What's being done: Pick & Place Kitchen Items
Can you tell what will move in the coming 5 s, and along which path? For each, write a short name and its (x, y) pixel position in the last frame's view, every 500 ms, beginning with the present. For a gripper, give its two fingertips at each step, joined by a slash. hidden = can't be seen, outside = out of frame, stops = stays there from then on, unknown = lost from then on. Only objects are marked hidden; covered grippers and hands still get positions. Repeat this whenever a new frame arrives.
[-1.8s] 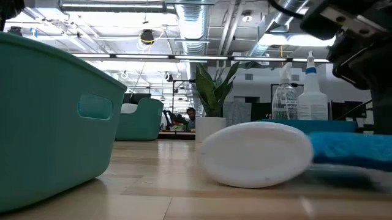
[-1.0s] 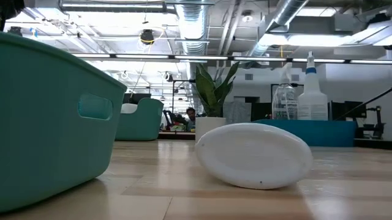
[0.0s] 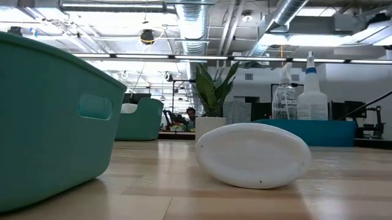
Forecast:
blue sponge: hidden hidden hidden hidden hidden hidden hidden hidden (38, 7) (30, 9) (33, 27)

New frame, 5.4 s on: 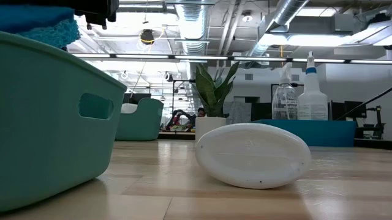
blue sponge: (32, 28) (29, 23) hidden (86, 109) stops
robot's left gripper: outside outside outside outside outside outside outside outside outside outside (73, 14)/(73, 14)
robot's right gripper: outside outside outside outside outside outside/(241, 5) outside/(221, 21) (188, 18)/(200, 37) (196, 6)/(202, 20) outside/(203, 11) outside/(203, 12)

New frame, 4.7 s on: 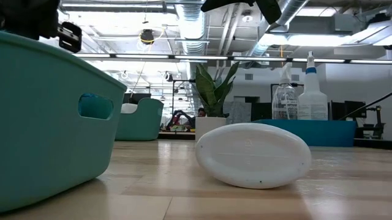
white plastic bottle: (254, 155) (254, 155) (254, 155) (254, 155) (254, 155) (254, 155) (253, 155) (223, 147) (192, 139) (183, 109) (183, 87)
robot's left gripper: outside (79, 29)/(79, 29) (79, 27)/(79, 27) (82, 32)/(81, 32) (83, 45)/(83, 44) (84, 51)/(83, 51) stops
robot's right gripper: outside/(202, 10) (199, 3)/(206, 16) (203, 37)/(214, 48) (222, 96)/(242, 103) (247, 109)/(282, 112) (237, 138)/(279, 144) (241, 153)/(282, 161) (247, 153)/(263, 158) (213, 127)/(224, 133) (188, 84)/(197, 89) (182, 55)/(191, 59)

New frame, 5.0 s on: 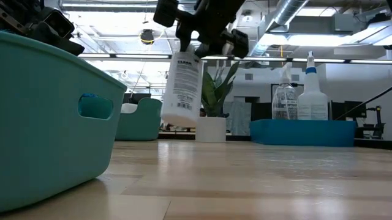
white plastic bottle: (183, 87) (194, 97) (197, 98) (198, 103) (197, 107) stops
robot's right gripper: (182, 55)/(191, 59) (191, 63)/(200, 65) (193, 64)/(202, 65) (192, 74)/(201, 75) (182, 72)/(206, 76) (174, 60)/(200, 64) (163, 31)/(192, 40) outside outside outside outside

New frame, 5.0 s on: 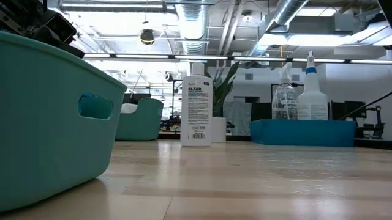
white plastic bottle: (197, 107) (197, 107) (197, 107) (197, 107) (197, 107) (197, 107) (197, 107) (198, 107) (200, 106) (205, 98) (212, 84)
robot's right gripper: outside (175, 27)/(179, 37) (192, 49)/(195, 55) (192, 64)/(194, 69) (195, 69)/(197, 74) (195, 69)/(199, 74) (196, 70)/(199, 74) (195, 70)/(197, 72) (194, 69)/(198, 72) (204, 64)/(210, 68) (212, 51)/(220, 55)

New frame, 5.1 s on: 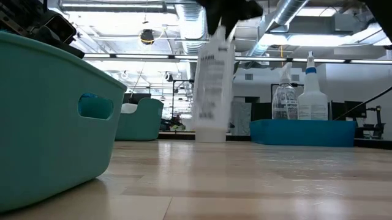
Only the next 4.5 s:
white plastic bottle: (213, 81) (214, 51) (218, 47) (221, 49) (224, 51) (228, 30) (272, 35) (295, 64) (291, 83) (292, 92)
robot's right gripper: (213, 41)/(221, 45) (224, 7)/(231, 12) (228, 13)/(234, 18) (228, 16)/(234, 21) (233, 22)/(237, 27) (240, 6)/(244, 12) outside/(295, 1) (302, 37)/(309, 39) (285, 56)/(290, 58) (286, 66)/(289, 67)

